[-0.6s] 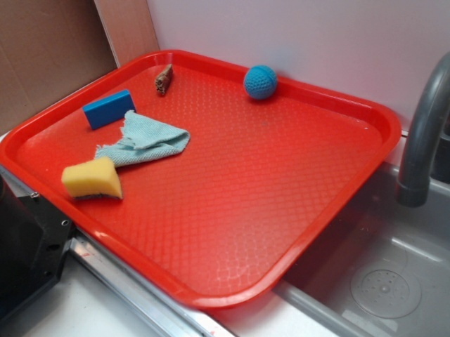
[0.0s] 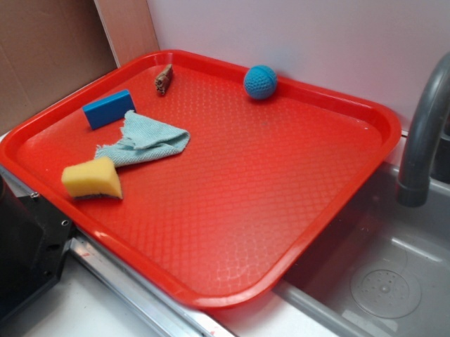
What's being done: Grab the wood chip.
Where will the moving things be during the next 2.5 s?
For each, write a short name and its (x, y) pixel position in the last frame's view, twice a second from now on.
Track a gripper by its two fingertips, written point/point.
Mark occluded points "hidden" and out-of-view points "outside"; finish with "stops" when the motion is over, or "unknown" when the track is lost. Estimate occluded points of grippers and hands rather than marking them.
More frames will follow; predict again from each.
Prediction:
robot's right gripper: outside (44, 2)/(93, 0) (101, 34)/(151, 26) (142, 74)/(186, 74) (153, 84)/(189, 83) (157, 86)/(177, 85)

